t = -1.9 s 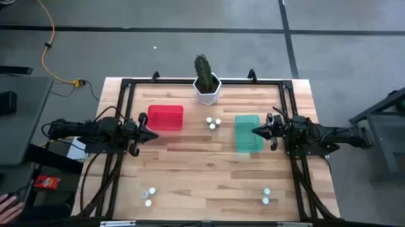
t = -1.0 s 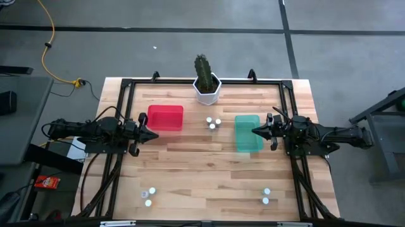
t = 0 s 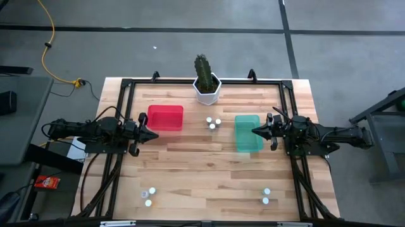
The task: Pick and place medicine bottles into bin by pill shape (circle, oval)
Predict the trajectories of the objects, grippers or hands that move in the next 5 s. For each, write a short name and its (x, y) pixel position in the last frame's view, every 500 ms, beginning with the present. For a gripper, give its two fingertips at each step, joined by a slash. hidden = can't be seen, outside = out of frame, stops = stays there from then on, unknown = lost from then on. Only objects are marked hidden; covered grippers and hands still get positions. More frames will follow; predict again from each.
robot's left gripper: (158, 137)/(158, 137) (158, 137)/(158, 137) (158, 137)/(158, 137) (158, 137)/(158, 137) (158, 137)/(158, 137) (158, 137)/(158, 137) (158, 137)/(158, 137) (158, 137)/(158, 137) (158, 136)/(158, 136) (157, 129)/(157, 129) (156, 127)/(156, 127)
robot's right gripper: (251, 131)/(251, 131) (251, 131)/(251, 131) (251, 131)/(251, 131) (251, 131)/(251, 131) (251, 131)/(251, 131) (251, 131)/(251, 131) (251, 131)/(251, 131) (251, 131)/(251, 131) (251, 131)/(251, 131) (262, 121)/(262, 121) (231, 115)/(231, 113)

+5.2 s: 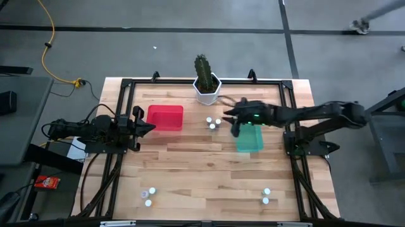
white-capped medicine bottle: (218, 123) hidden hidden hidden hidden hidden hidden (243, 121) (242, 120) hidden hidden
robot's right gripper: (221, 118)/(223, 114) (218, 125)/(220, 118) (217, 126)/(218, 120) (221, 122)/(221, 119) (241, 121)/(243, 117) (243, 126)/(244, 123) (242, 123)/(244, 120) (242, 123)/(245, 118) (231, 118)/(235, 111) (219, 126)/(222, 118) (210, 128)/(213, 121)

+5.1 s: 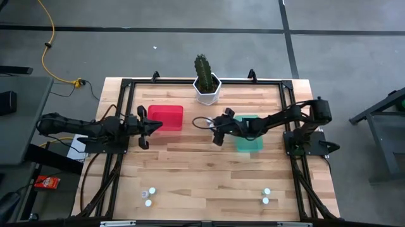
robot's right gripper: (209, 128)/(213, 121) (210, 131)/(213, 124) (210, 130)/(213, 125) (210, 130)/(213, 125) (209, 130)/(212, 124) (208, 129)/(211, 123) (210, 127)/(211, 124) (235, 128)/(237, 124) (245, 126)/(248, 123) (243, 126)/(246, 123) (242, 127)/(245, 124)

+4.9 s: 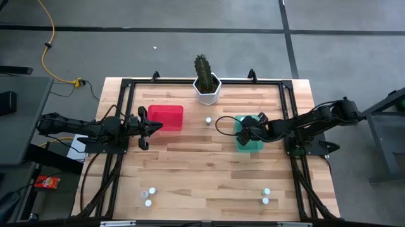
white-capped medicine bottle: (208, 121) (208, 121) (208, 121) (208, 121) hidden hidden hidden (227, 122) (248, 128) (252, 126) (248, 123)
robot's right gripper: (242, 127)/(244, 124) (241, 128)/(245, 124) (236, 123)/(243, 116) (213, 124)/(217, 117) (203, 122)/(208, 115) (205, 123)/(209, 117) (206, 121)/(208, 118) (221, 121)/(223, 118) (244, 127)/(246, 124) (251, 121)/(254, 119) (247, 121)/(250, 119)

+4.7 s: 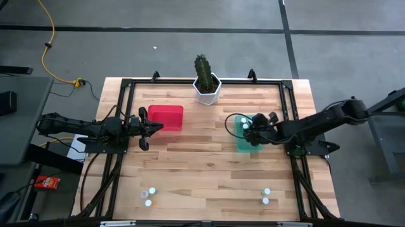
robot's left gripper: (164, 126)/(164, 127) (164, 126)/(164, 127) (164, 126)/(164, 127) (163, 124)/(163, 125) (163, 124)/(163, 125) (164, 126)/(163, 130) (172, 138)/(171, 149) (176, 139)/(175, 150) stops
robot's right gripper: (249, 121)/(253, 119) (245, 122)/(248, 120) (244, 123)/(250, 119) (238, 120)/(244, 114) (223, 137)/(226, 128) (223, 137)/(226, 128) (223, 136)/(226, 127) (223, 137)/(225, 129) (230, 155)/(233, 147) (243, 173)/(249, 165) (252, 183)/(260, 177)

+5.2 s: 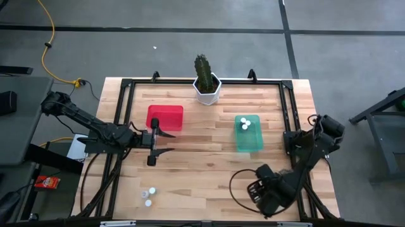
robot's right gripper: (259, 186)/(267, 182) (264, 201)/(273, 199) (261, 202)/(270, 200) (261, 202)/(270, 200) (261, 200)/(269, 198) (265, 202)/(268, 201) (246, 169)/(249, 166) (255, 131)/(258, 128) (255, 132)/(258, 130) (251, 131)/(255, 129) (249, 132)/(255, 128)

